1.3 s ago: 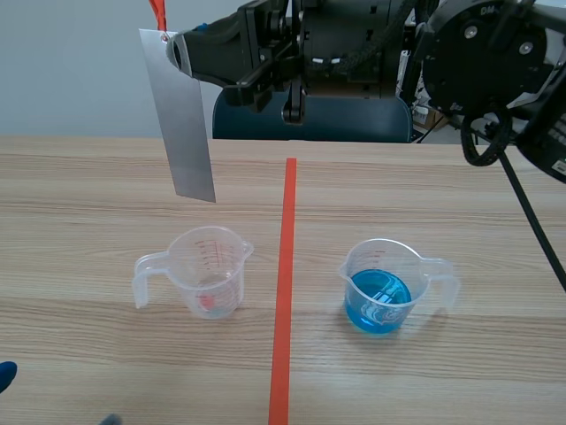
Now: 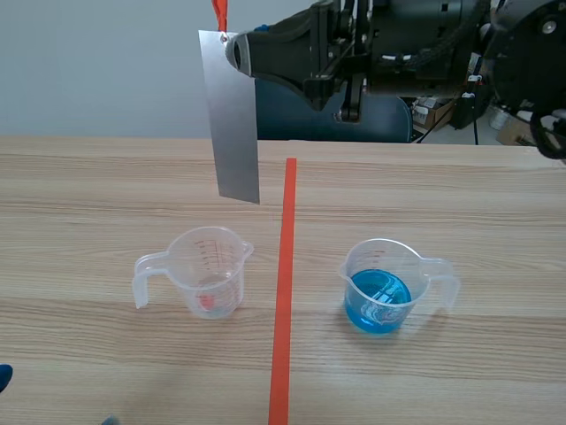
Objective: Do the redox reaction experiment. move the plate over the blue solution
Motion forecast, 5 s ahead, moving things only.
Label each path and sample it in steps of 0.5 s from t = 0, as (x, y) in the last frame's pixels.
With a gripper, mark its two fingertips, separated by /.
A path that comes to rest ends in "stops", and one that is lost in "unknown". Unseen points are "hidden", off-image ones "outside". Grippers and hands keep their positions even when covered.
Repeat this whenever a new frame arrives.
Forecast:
metal plate with red tag: (233, 109) (313, 112) (394, 125) (427, 138) (448, 150) (455, 156) (453, 152) stops
robot's left gripper: (12, 380)/outside outside outside outside outside (39, 135)/(39, 135) (149, 169)/(149, 169) (265, 187)/(265, 187) (312, 192)/(312, 192) (340, 192)/(340, 192) (358, 193)/(358, 193)
robot's right gripper: (243, 46)/(244, 46) (333, 40)/(334, 40) (424, 74)/(424, 73) (452, 125)/(452, 125) (480, 114)/(480, 114) (485, 118)/(485, 117) (494, 108)/(494, 107) (497, 109)/(497, 108) (497, 108)/(497, 107) (496, 110)/(496, 109) (495, 113)/(495, 113)

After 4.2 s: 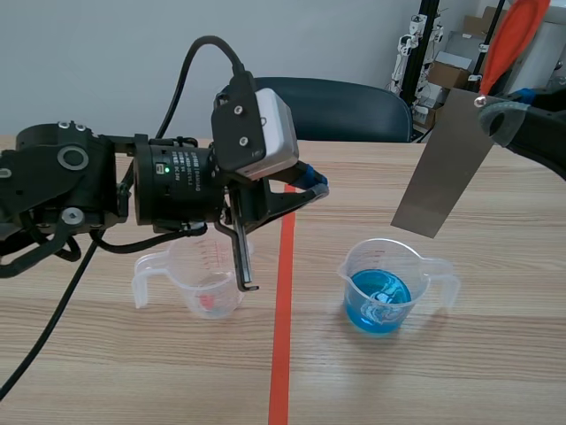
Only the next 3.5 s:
robot's left gripper: (322, 191)/(322, 191) (350, 189)/(350, 189) (358, 193)/(358, 193) stops

